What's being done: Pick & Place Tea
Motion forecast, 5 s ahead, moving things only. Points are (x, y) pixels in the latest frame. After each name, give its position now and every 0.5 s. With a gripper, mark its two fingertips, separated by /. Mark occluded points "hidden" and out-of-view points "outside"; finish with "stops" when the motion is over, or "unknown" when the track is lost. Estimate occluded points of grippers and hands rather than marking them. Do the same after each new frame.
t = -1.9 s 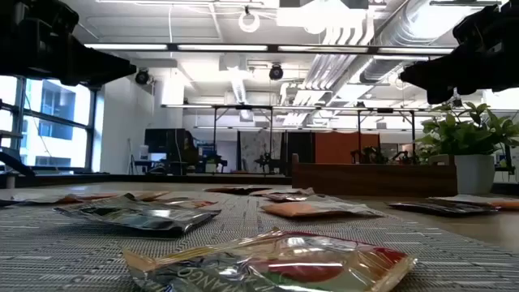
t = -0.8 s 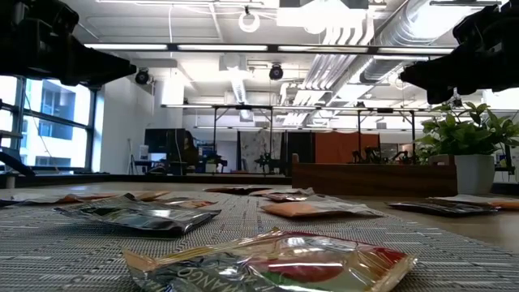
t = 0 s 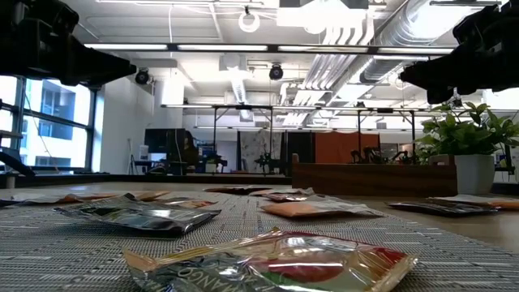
robot's left gripper: (136, 69)/(130, 65) (136, 69)/(130, 65) (136, 69)/(130, 65) (136, 69)/(130, 65) (136, 69)/(130, 65) (136, 69)/(130, 65) (133, 69)/(124, 58) (137, 67)/(132, 53) (145, 43)/(140, 25) (190, 70)/(197, 56) (219, 133)/(230, 127)
robot's right gripper: (405, 72)/(401, 75) (405, 72)/(401, 75) (405, 72)/(401, 75) (405, 72)/(401, 75) (405, 72)/(401, 75) (401, 68)/(399, 71) (402, 56)/(399, 59) (405, 36)/(402, 40) (386, 36)/(385, 40) (349, 54)/(349, 55) (346, 36)/(347, 36)

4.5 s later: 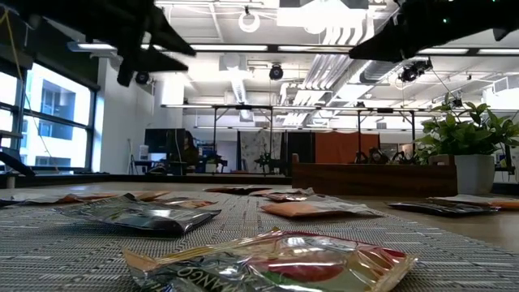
robot's left gripper: (190, 70)/(197, 56) (219, 133)/(230, 127) (230, 186)/(243, 183) (230, 206)/(239, 206) (244, 198)/(246, 198) (248, 188)/(250, 188) (249, 183)/(251, 183) (228, 102)/(229, 102) (176, 86)/(177, 87) (198, 142)/(199, 142) (226, 151)/(231, 150)
robot's right gripper: (349, 54)/(349, 55) (346, 36)/(347, 36) (348, 42)/(350, 42) (349, 49)/(351, 49) (350, 51)/(351, 51) (348, 47)/(349, 48) (348, 44)/(348, 45) (350, 53)/(350, 54) (351, 54)/(350, 54) (348, 44)/(348, 45) (348, 45)/(348, 46)

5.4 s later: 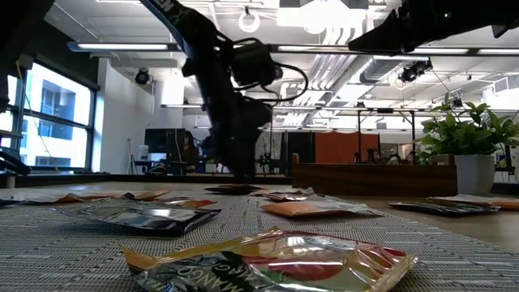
reddish tea packet: (240, 187) (238, 187) (241, 186) (245, 183) (257, 157) (295, 134) (316, 140) (317, 156) (315, 161) (317, 164) (319, 165)
robot's left gripper: (245, 181)/(254, 180) (243, 188)/(253, 189) (235, 207)/(244, 210) (239, 206)/(240, 206) (252, 148)/(252, 148) (301, 104)/(301, 104) (309, 131)/(309, 131) (315, 141)/(315, 141) (314, 151)/(314, 151) (313, 155)/(316, 156) (307, 133)/(317, 136)

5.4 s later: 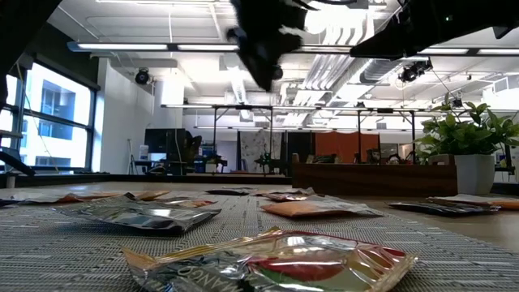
dark tea packet: (229, 191) (229, 191) (229, 191) (229, 191) (229, 190) (233, 188) (254, 176) (294, 149) (333, 122) (353, 121) (360, 137)
robot's left gripper: (259, 86)/(266, 91) (215, 79)/(219, 84) (187, 137)/(191, 140) (246, 162)/(250, 163) (240, 192)/(242, 194) (233, 208)/(234, 209) (237, 201)/(237, 201) (289, 119)/(289, 119) (338, 86)/(338, 86) (363, 113)/(363, 113) (371, 132)/(371, 132)
robot's right gripper: (350, 52)/(350, 53) (351, 57)/(352, 58) (351, 50)/(349, 52) (342, 56)/(341, 57) (340, 60)/(339, 61) (340, 59)/(338, 60) (340, 59)/(338, 60) (340, 56)/(339, 57) (379, 29)/(376, 33) (397, 13)/(394, 18) (394, 18)/(391, 22)

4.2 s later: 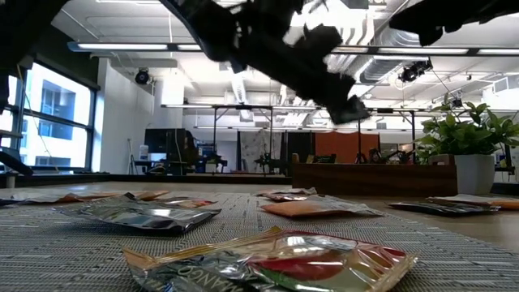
dark tea packet: (349, 111) (356, 127) (363, 143) hidden hidden hidden hidden hidden hidden hidden hidden
robot's left gripper: (347, 102)/(347, 102) (368, 122)/(368, 122) (370, 135)/(370, 135) (352, 140)/(356, 143) (354, 117)/(363, 124) (290, 81)/(297, 87) (248, 91)/(251, 96) (192, 105)/(194, 111) (103, 125)/(101, 125) (46, 180)/(51, 178) (12, 203)/(21, 204)
robot's right gripper: (392, 19)/(389, 23) (395, 16)/(393, 20) (394, 18)/(391, 22) (394, 18)/(391, 22) (393, 19)/(390, 23) (389, 27)/(388, 30) (389, 28)/(388, 31) (389, 28)/(388, 31) (389, 28)/(388, 31) (389, 28)/(388, 31) (384, 36)/(383, 38)

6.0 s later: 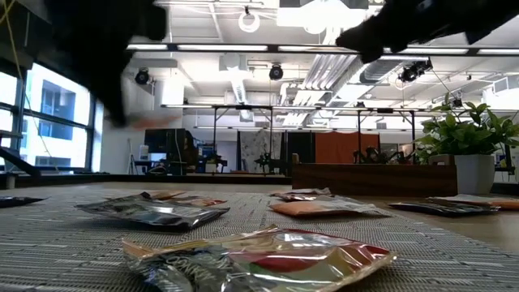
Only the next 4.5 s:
orange and white tea packet: (143, 122) (202, 99) (261, 77) (284, 68) (284, 69) (283, 70) (286, 68) (290, 64) (295, 59) (298, 58)
robot's left gripper: (129, 125)/(129, 125) (254, 70)/(255, 70) (272, 72)/(274, 72) (281, 77)/(282, 76) (281, 76)/(283, 75) (276, 77)/(278, 77) (279, 72)/(280, 72) (289, 64)/(290, 64) stops
robot's right gripper: (338, 38)/(334, 42) (301, 59)/(298, 61) (296, 70)/(296, 72) (294, 58)/(295, 62) (297, 69)/(297, 69) stops

